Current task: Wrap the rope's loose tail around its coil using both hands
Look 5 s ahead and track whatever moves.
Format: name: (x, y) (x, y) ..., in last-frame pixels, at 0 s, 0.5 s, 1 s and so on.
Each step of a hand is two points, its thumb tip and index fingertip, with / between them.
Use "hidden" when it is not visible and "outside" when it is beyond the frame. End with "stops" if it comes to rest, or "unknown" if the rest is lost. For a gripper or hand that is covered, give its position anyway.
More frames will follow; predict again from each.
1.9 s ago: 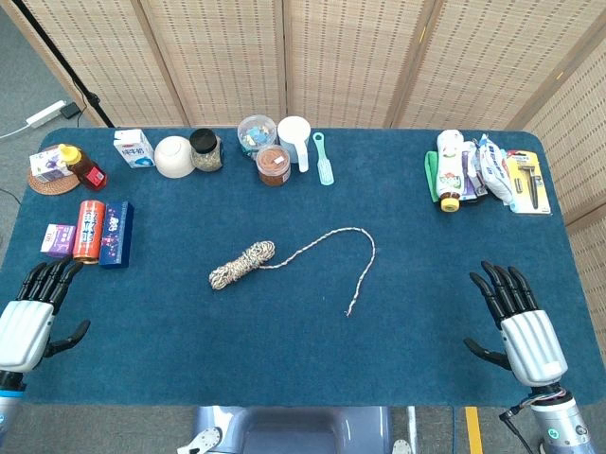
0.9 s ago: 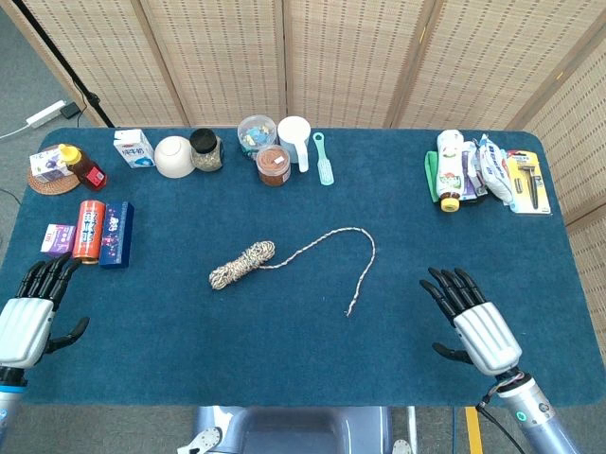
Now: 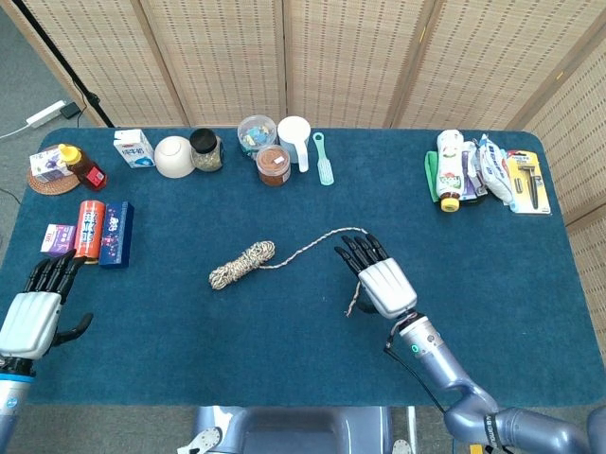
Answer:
right robot hand: (357, 305)/(335, 249) (336, 307)/(311, 256) (343, 308)/(317, 257) (365, 301)/(346, 248) (362, 302)/(341, 247) (348, 315)/(323, 263) (361, 301)/(342, 253) (382, 284)/(362, 233) (379, 291)/(365, 237) (380, 299)/(372, 251) (369, 303)/(363, 257)

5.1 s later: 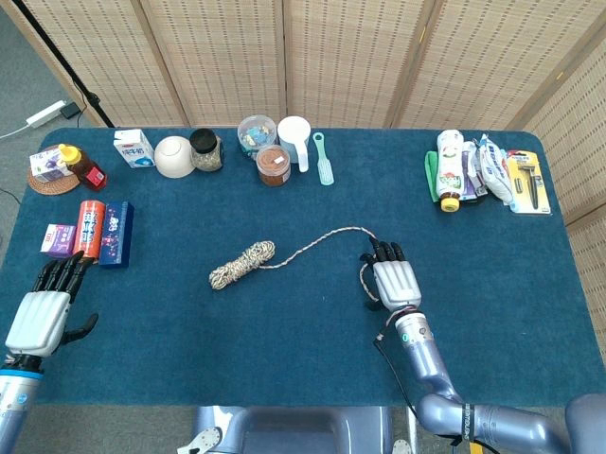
right robot hand: (366, 304)/(361, 258) (367, 300)/(368, 258) (383, 287)/(384, 245) (391, 282)/(393, 239) (393, 291)/(393, 250) (388, 297)/(390, 265) (384, 294)/(387, 269) (381, 293)/(383, 277) (379, 291)/(380, 281) stops

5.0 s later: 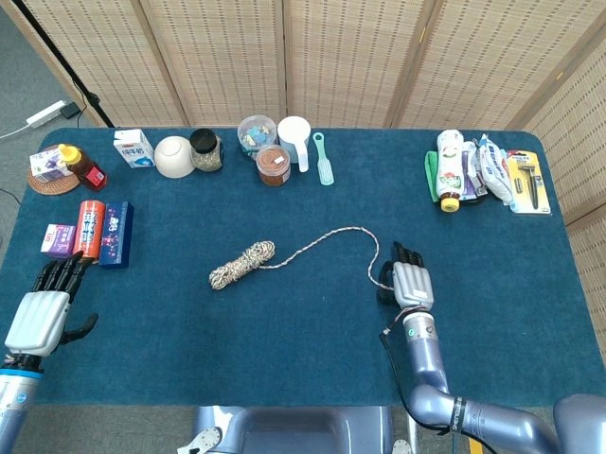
left robot hand: (97, 314)/(93, 258) (97, 315)/(94, 258) (98, 315)/(94, 258) (98, 315)/(94, 258) (102, 313)/(98, 257) (152, 299)/(153, 246) (209, 289)/(212, 236) (235, 287)/(237, 237) (231, 284)/(233, 237) (236, 281)/(241, 235) (235, 276)/(241, 251)
right robot hand: (379, 291)/(380, 284) (381, 290)/(382, 284) (382, 290)/(383, 283) (384, 290)/(385, 283) (389, 289)/(390, 282) (393, 285)/(394, 279) (395, 282)/(396, 276) (399, 277)/(400, 270) stops

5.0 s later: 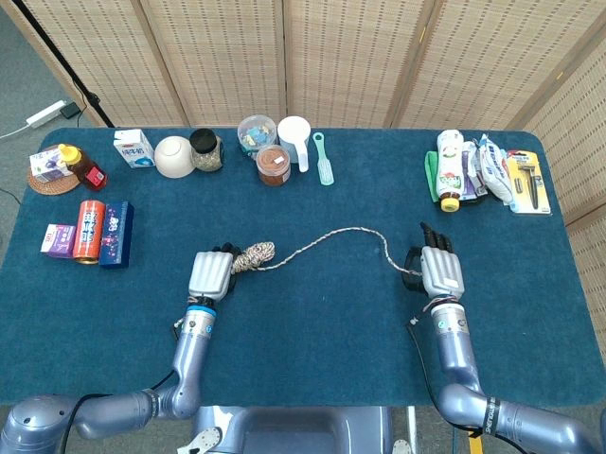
coiled beige rope with loose tail: (276, 256) (282, 253) (292, 240) (297, 226) (307, 230) (316, 244) (318, 250) (315, 251) (314, 251) (316, 248) (331, 252)
left robot hand: (235, 277)/(241, 252) (243, 268)/(249, 244) (250, 250)/(257, 226) (259, 228)/(267, 203) (277, 228)/(287, 204) (296, 241)/(308, 219) (301, 255)/(310, 231) (306, 265)/(316, 245) (303, 270)/(314, 251) (302, 270)/(312, 250) (312, 273)/(326, 255)
right robot hand: (402, 274)/(403, 268) (401, 279)/(401, 272) (396, 283)/(397, 276) (384, 290)/(386, 283) (365, 298)/(365, 290) (336, 287)/(337, 279) (315, 239)/(315, 231) (311, 202)/(312, 195) (323, 175)/(325, 167) (335, 154)/(338, 147) (354, 159)/(357, 152)

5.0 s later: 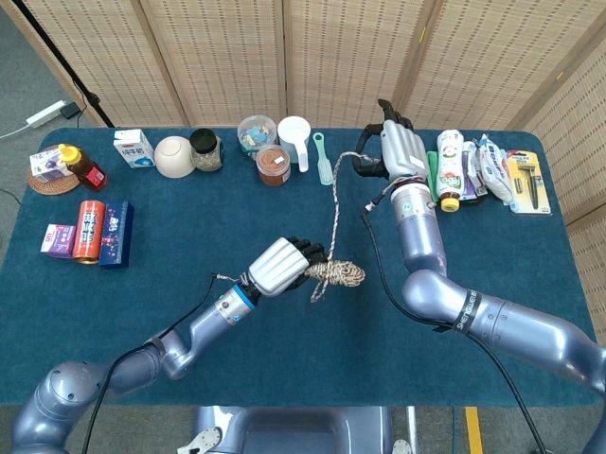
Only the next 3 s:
coiled beige rope with loose tail: (331, 252) (348, 255) (351, 238) (345, 216) (341, 200) (338, 193) (335, 192)
left robot hand: (312, 273)/(326, 255) (324, 271)/(340, 250) (330, 248)/(344, 224) (326, 223)/(338, 197) (318, 205)/(327, 178) (312, 199)/(321, 169) (306, 197)/(315, 167)
right robot hand: (354, 159)/(357, 152) (361, 176)/(363, 169) (363, 207)/(365, 200) (371, 247)/(373, 240) (390, 267)/(391, 260) (405, 275)/(406, 269) (411, 281)/(412, 274)

